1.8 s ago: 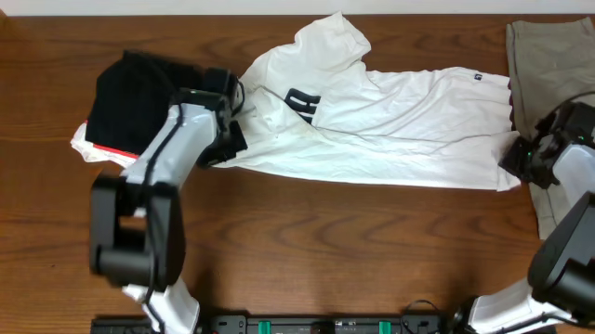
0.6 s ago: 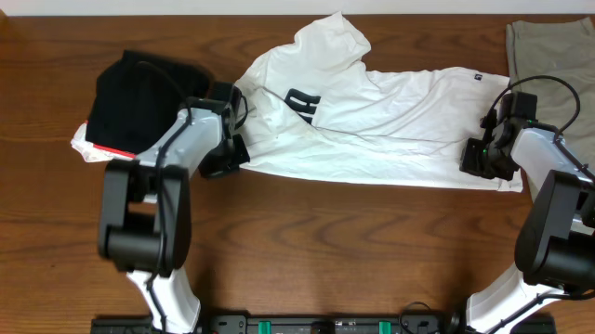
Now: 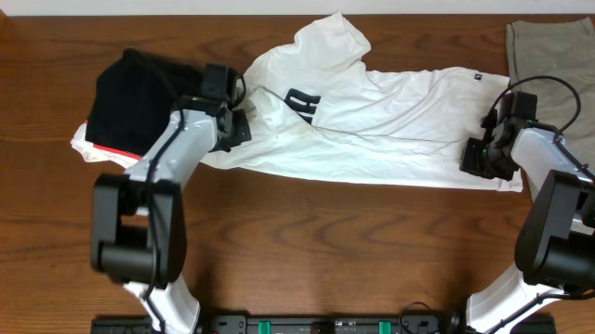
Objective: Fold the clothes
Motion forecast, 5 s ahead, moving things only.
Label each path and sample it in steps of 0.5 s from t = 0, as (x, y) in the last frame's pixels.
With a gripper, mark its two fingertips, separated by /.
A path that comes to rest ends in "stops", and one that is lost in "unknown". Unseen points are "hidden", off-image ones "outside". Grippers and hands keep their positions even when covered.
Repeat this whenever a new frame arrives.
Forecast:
white t-shirt: (368, 121) (368, 121) (367, 122) (357, 129) (352, 135) stops
robot's left gripper: (231, 136)/(232, 136) (225, 141)/(226, 141) (223, 152)/(224, 152) (214, 183)/(215, 182) (219, 184)/(219, 183) (246, 163)/(246, 163) (269, 156)/(275, 158) (270, 160)/(281, 166) (268, 157)/(284, 168) (275, 163)/(276, 164) (285, 131)/(287, 132)

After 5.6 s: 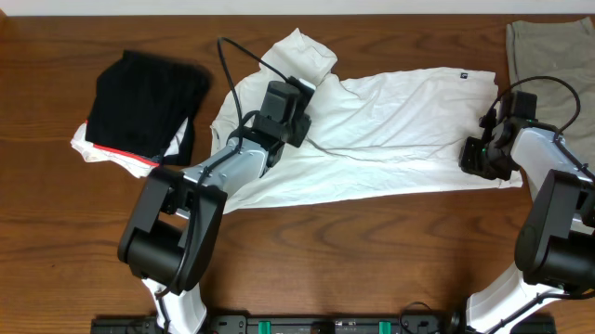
white t-shirt: (351, 135) (351, 135) (352, 135) (349, 137) (342, 140) stops
robot's left gripper: (294, 108)/(297, 110) (276, 99)/(284, 101) (255, 164)/(264, 164) (246, 186)/(255, 186) (228, 188)/(236, 187) (228, 188)/(236, 187) (226, 188)/(235, 187) (223, 175)/(234, 174) (229, 99)/(250, 95) (250, 13)/(274, 10) (255, 13)/(276, 11)
robot's right gripper: (464, 167)/(471, 169) (461, 161)/(476, 166) (461, 175)/(479, 181) (476, 177)/(496, 183) (486, 176)/(504, 182) (505, 181)/(505, 181) (505, 173)/(527, 182) (497, 143)/(526, 155) (483, 117)/(513, 129) (472, 52)/(512, 56) (457, 68)/(490, 72)

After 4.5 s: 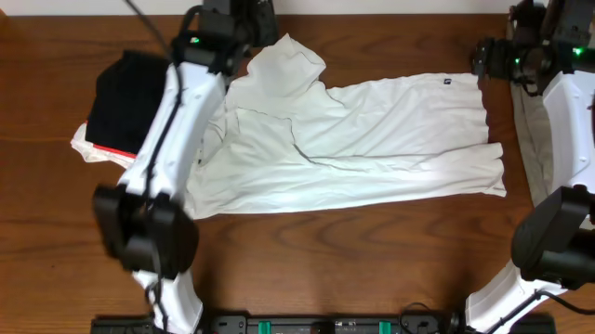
white t-shirt: (338, 141) (338, 141) (338, 141) (338, 141) (338, 141) (338, 141) (338, 141) (339, 145) (340, 151) (337, 167) (334, 178)
robot's left gripper: (250, 13)/(274, 10) (255, 13)/(276, 11) (251, 47)/(270, 48) (254, 56)/(272, 58) (257, 62)/(263, 63) (259, 63)/(265, 64) (262, 65)/(263, 65) (256, 54)/(256, 54) (241, 99)/(242, 99) (230, 151)/(231, 151) (214, 185)/(215, 185)
robot's right gripper: (472, 52)/(512, 56) (457, 68)/(490, 72) (443, 78)/(476, 82) (443, 80)/(476, 83) (454, 86)/(466, 87) (452, 81)/(475, 84) (464, 81)/(464, 81) (460, 91)/(460, 91) (471, 111)/(471, 111) (484, 156)/(484, 156) (482, 175)/(482, 175)

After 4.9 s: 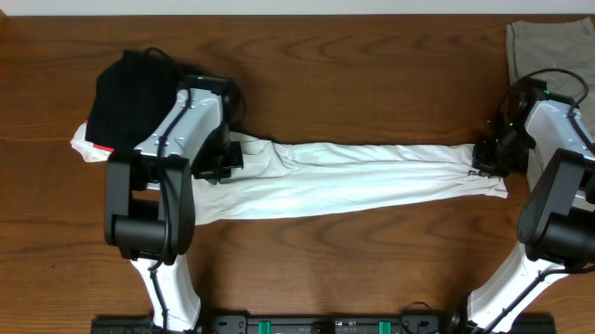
white t-shirt: (335, 177) (334, 182) (332, 187) (331, 189) (330, 189) (330, 189) (330, 189) (330, 185) (330, 175) stops
robot's left gripper: (219, 184)/(220, 184) (208, 193)/(209, 193) (208, 204)/(209, 204) (205, 210)/(211, 209) (197, 198)/(212, 195) (210, 171)/(213, 170) (218, 217)/(219, 217) (217, 203)/(218, 203) (214, 191)/(215, 191) (219, 178)/(220, 178) (221, 185)/(222, 184)
robot's right gripper: (482, 175)/(482, 175) (482, 176)/(482, 176) (480, 178)/(480, 178) (475, 178)/(484, 181) (469, 162)/(503, 172) (460, 156)/(460, 156) (461, 175)/(461, 175) (462, 172)/(462, 172) (462, 172)/(462, 172) (458, 177)/(460, 178) (463, 180)/(464, 180)

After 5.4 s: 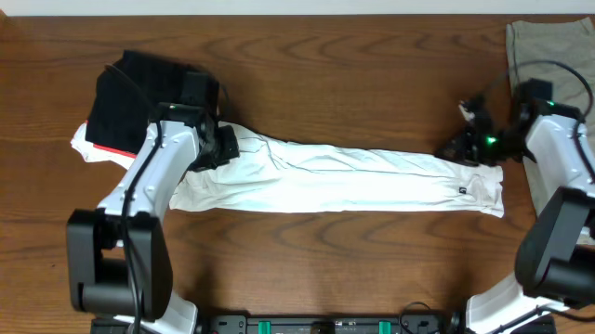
white t-shirt: (330, 177) (330, 177) (330, 177) (330, 177) (330, 177) (330, 177) (330, 177) (331, 177) (341, 175) (350, 172) (336, 172)
robot's left gripper: (224, 157)/(225, 157) (230, 167)/(231, 167) (227, 168)/(229, 167) (223, 171)/(225, 171) (221, 173)/(226, 172) (217, 175)/(230, 173) (217, 175)/(230, 172) (214, 172)/(234, 168) (211, 164)/(232, 160) (181, 153)/(206, 144) (149, 166)/(178, 151)
robot's right gripper: (431, 152)/(432, 152) (343, 157)/(343, 157) (362, 182)/(363, 182) (407, 181)/(407, 181) (455, 163)/(484, 174) (464, 178)/(497, 193) (467, 176)/(500, 191) (471, 179)/(496, 190) (484, 184)/(484, 184) (520, 159)/(520, 159) (450, 140)/(450, 140)

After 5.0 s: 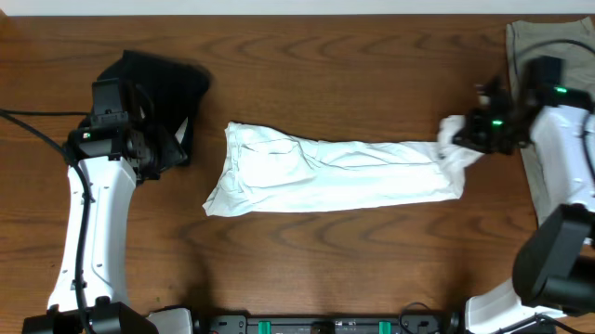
white t-shirt: (336, 172) (315, 173) stops
robot's left gripper: (149, 166)/(178, 151) (150, 174)/(180, 157) (150, 176)/(180, 159) (150, 176)/(180, 159) (150, 176)/(180, 159) (150, 176)/(180, 159) (195, 159)/(196, 158) (296, 160)/(297, 160) (341, 179)/(342, 179) (309, 183)/(310, 183) (318, 164)/(319, 164)
robot's right gripper: (450, 140)/(450, 140) (372, 146)/(372, 146) (328, 161)/(350, 159) (346, 144)/(370, 142) (358, 164)/(358, 164) (318, 182)/(319, 182) (360, 160)/(362, 160) (386, 173)/(386, 173) stops

